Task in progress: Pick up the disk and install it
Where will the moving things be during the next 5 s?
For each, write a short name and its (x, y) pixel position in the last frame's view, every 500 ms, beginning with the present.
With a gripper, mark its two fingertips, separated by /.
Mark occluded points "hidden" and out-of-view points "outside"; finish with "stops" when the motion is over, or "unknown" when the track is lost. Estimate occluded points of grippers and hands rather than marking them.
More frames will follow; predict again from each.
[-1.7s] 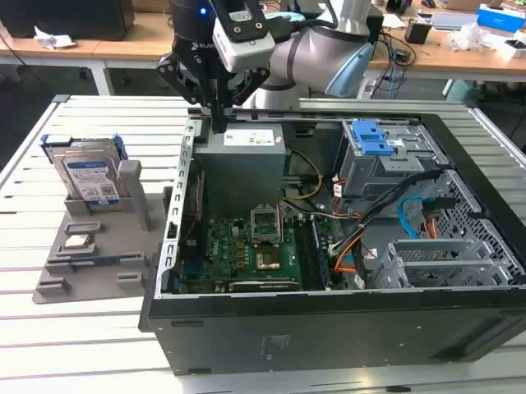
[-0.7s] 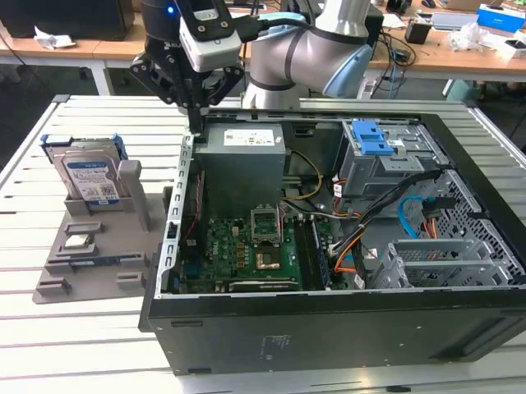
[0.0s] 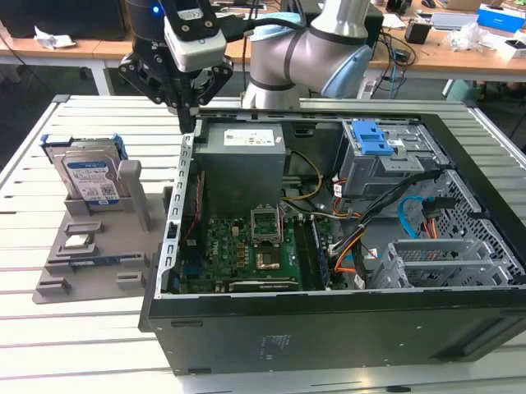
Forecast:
gripper: (192, 128)/(192, 128) (184, 128)/(184, 128) (176, 128)/(176, 128) (169, 128)/(168, 128) (163, 128)/(162, 128) (156, 128)/(155, 128) (148, 128)/(148, 128) (141, 128)/(140, 128) (134, 128)/(134, 128) (127, 128)/(126, 128) (119, 128)/(118, 128)

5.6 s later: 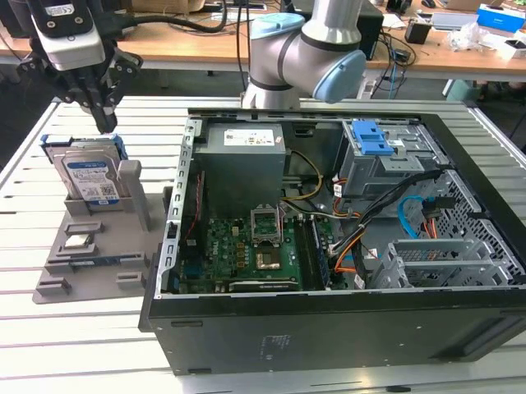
gripper: (111, 128)/(111, 128) (104, 128)/(103, 128) (96, 128)/(95, 128) (90, 128)/(89, 128) (84, 128)/(83, 128) (76, 128)/(75, 128) (68, 128)/(68, 128) (64, 129)/(64, 128) (58, 129)/(58, 129) (54, 129)/(53, 129) (49, 126)/(48, 126)

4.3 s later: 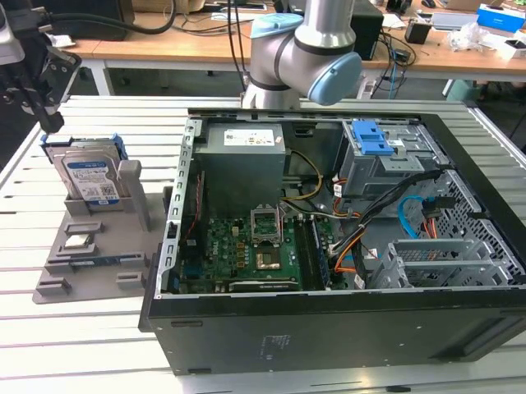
gripper: (56, 129)/(55, 129) (50, 127)/(50, 127) (45, 125)/(45, 125) (39, 125)/(38, 125) stops

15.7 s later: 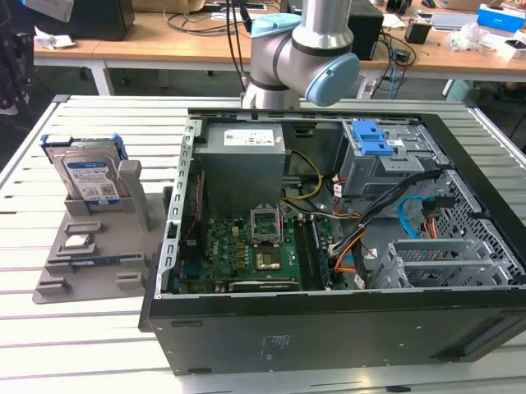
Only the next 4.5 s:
gripper: (27, 126)/(27, 126) (27, 126)/(26, 126) (26, 126)/(26, 127) (26, 126)/(26, 127) (26, 127)/(26, 127) (26, 127)/(26, 127) (26, 127)/(26, 127) (27, 125)/(25, 129) (29, 119)/(21, 134) (30, 117)/(20, 135)

